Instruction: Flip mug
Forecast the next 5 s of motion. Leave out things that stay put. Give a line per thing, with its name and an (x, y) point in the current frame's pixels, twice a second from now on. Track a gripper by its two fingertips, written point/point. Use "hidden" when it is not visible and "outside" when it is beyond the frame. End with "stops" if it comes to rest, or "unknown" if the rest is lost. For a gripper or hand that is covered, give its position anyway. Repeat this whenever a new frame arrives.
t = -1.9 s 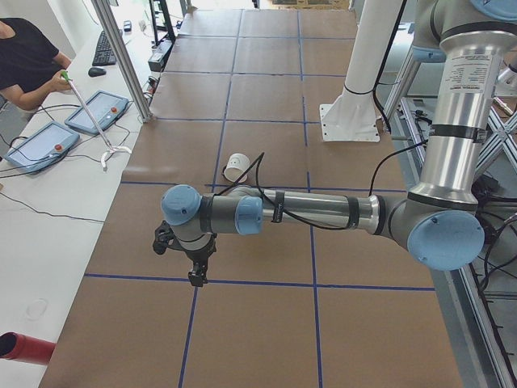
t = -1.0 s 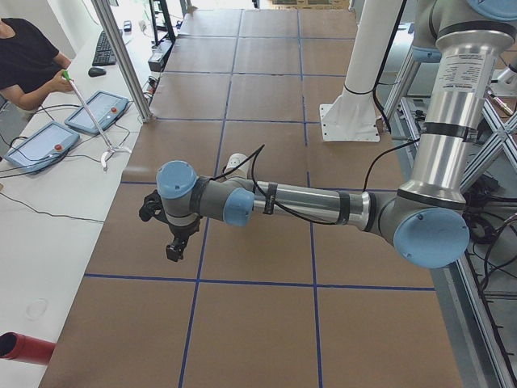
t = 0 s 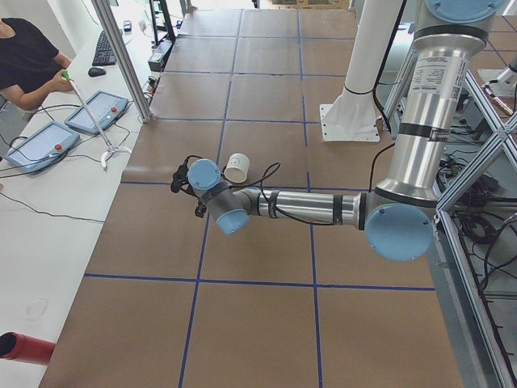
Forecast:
white mug with black handle: (236, 167) (236, 167) (236, 167) (236, 167) (236, 167) hidden hidden hidden hidden hidden (235, 108)
robot's left gripper: (201, 211)/(211, 189) (220, 197)/(225, 175) (227, 184)/(228, 162) (232, 175)/(232, 154) (235, 172)/(235, 151) (236, 166)/(236, 152) (236, 158)/(236, 152) (236, 148)/(236, 147) (238, 138)/(238, 136) (235, 119)/(235, 117) (235, 102)/(235, 101)

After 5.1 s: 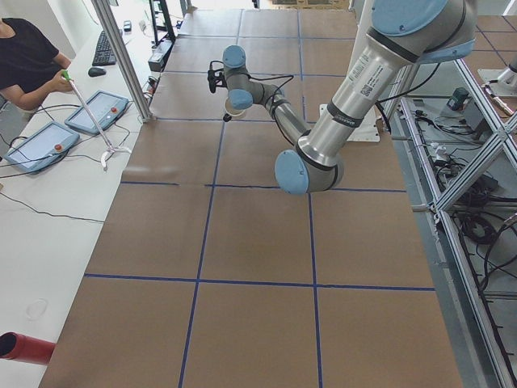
white mug with black handle: (235, 108) (240, 100) (243, 103) (246, 110) (248, 114) stops
robot's left gripper: (235, 100)/(235, 99) (241, 91)/(241, 90) (244, 95)/(244, 94) (248, 102)/(249, 102) (250, 107)/(251, 106) (251, 104)/(255, 94) (242, 99)/(247, 87) (216, 107)/(226, 93) (194, 139)/(208, 126) (186, 190)/(201, 174) (192, 249)/(206, 226)

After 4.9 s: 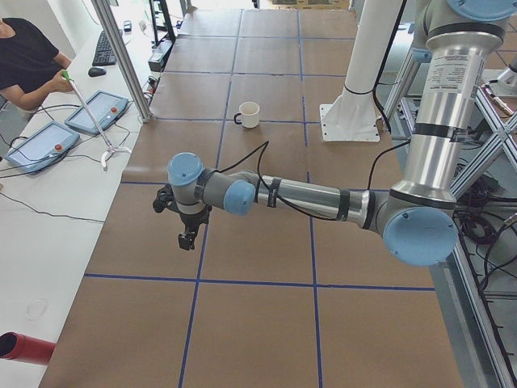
robot's left gripper: (192, 241)/(205, 219) (203, 286)/(215, 259) (212, 285)/(222, 256) (222, 289)/(230, 260) (223, 292)/(230, 262) (223, 288)/(230, 258) stops

